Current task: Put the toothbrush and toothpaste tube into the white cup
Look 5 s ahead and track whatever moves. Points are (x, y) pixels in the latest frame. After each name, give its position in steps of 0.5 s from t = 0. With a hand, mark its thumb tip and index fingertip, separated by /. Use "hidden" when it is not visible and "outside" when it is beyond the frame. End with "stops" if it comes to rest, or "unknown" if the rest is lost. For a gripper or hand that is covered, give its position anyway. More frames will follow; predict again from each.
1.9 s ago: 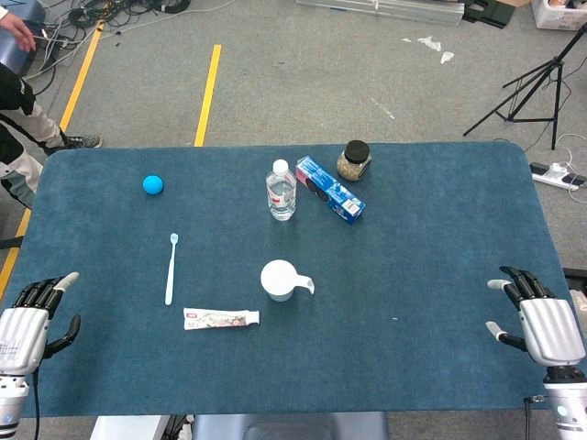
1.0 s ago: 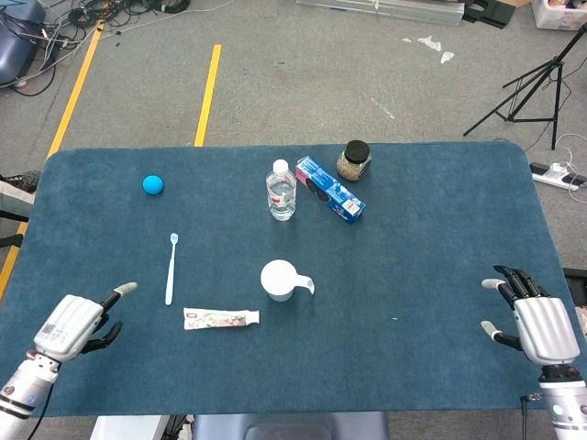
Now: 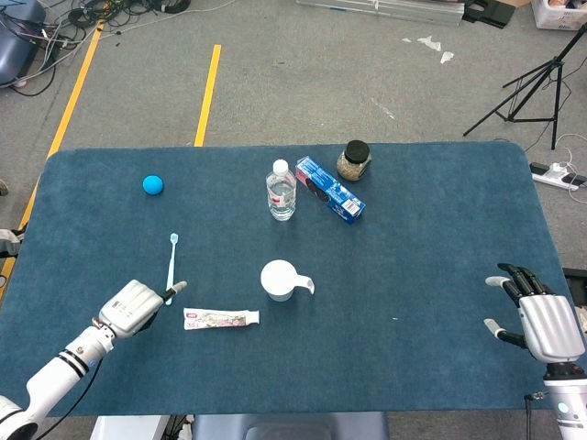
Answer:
left robot hand: (158, 310)/(185, 284) (162, 314)/(188, 291) (160, 315)/(184, 293) (149, 313)/(172, 292) (138, 312)/(158, 291) (130, 301)/(149, 280) (134, 293)/(147, 269) (150, 288)/(153, 264) (154, 283)/(153, 266) stops

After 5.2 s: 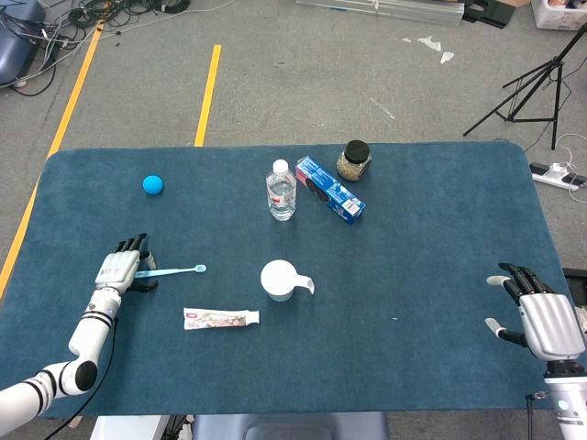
light blue toothbrush: (169, 271) (169, 272) (168, 272) (167, 272) (166, 269) (165, 264) (164, 258) (194, 261) (231, 270) (251, 273) (257, 267)
left robot hand: (157, 282)/(154, 269) (156, 282)/(151, 271) (154, 281)/(150, 272) (153, 280)/(148, 272) (151, 276)/(147, 268) (147, 271)/(145, 262) (144, 264)/(140, 254) (171, 264)/(169, 255) (209, 269)/(212, 261) (233, 272)/(237, 263) (244, 267)/(248, 258)

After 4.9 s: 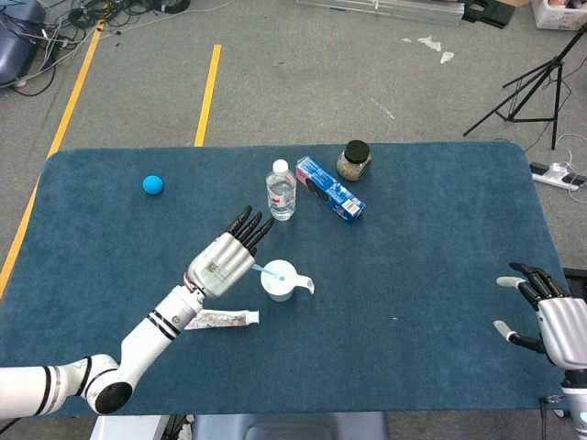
light blue toothbrush: (255, 267) (265, 270) (276, 290) stops
left robot hand: (242, 267)/(246, 258) (252, 270)/(257, 262) (265, 281)/(283, 258) (230, 288)/(251, 252) (164, 315)/(179, 262) (166, 321)/(170, 282) (190, 324)/(192, 292) (206, 329)/(209, 296) (211, 328)/(215, 292) (218, 329)/(219, 300) (221, 328)/(222, 302)
right robot hand: (495, 323)/(498, 280) (495, 323)/(498, 280) (496, 323)/(498, 280) (497, 322)/(500, 280) (499, 320)/(502, 278) (502, 319)/(506, 277) (505, 318)/(510, 276) (506, 318)/(511, 276) (509, 318)/(515, 276) (511, 317)/(518, 274) (513, 318)/(520, 275)

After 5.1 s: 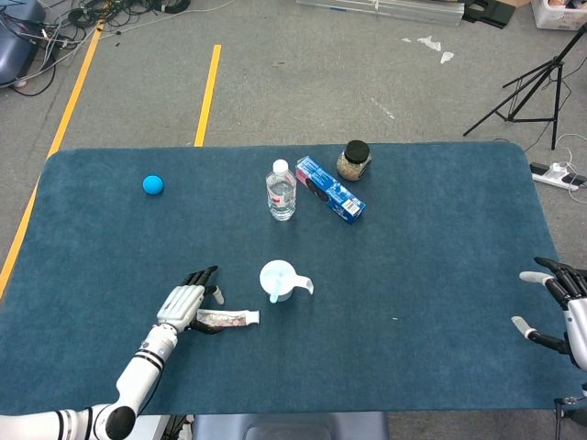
toothpaste tube: (220, 318) (220, 318) (209, 318) (194, 317) (178, 312) (180, 313) (180, 313) (180, 313) (181, 312) (163, 302) (146, 285)
left robot hand: (222, 328)/(222, 302) (222, 328)/(218, 307) (212, 326)/(205, 310) (197, 324)/(187, 311) (182, 325)/(180, 297) (196, 323)/(195, 290) (198, 316)/(193, 295) (196, 319)/(189, 300) (194, 311)/(187, 300) (169, 304)/(160, 291) (149, 291)/(138, 275)

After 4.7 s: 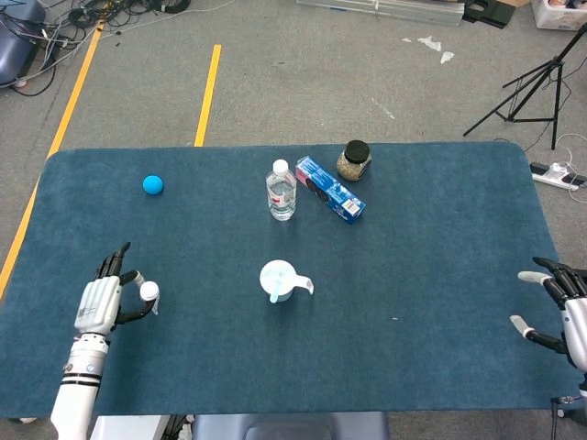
toothpaste tube: (151, 296) (143, 277) (202, 263) (256, 257) (274, 262) (286, 267) (287, 268) (284, 269) (282, 275) (279, 280) (282, 284)
left robot hand: (153, 301)/(143, 285) (146, 285)/(135, 269) (204, 270)/(194, 249) (258, 262)/(249, 241) (280, 267)/(271, 248) (291, 273)/(284, 255) (291, 274)/(285, 256) (289, 275)/(281, 257) (284, 283)/(278, 263) (281, 290)/(276, 270) (284, 294)/(279, 274)

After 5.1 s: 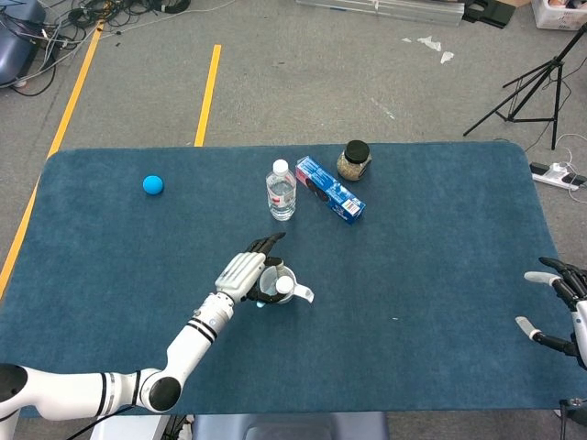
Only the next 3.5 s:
left robot hand: (285, 294)/(280, 274) (284, 282)/(286, 261) (282, 282)/(288, 261) (281, 282)/(290, 262) (279, 283)/(291, 256) (279, 284)/(291, 247) (256, 296)/(270, 253) (182, 301)/(194, 260)

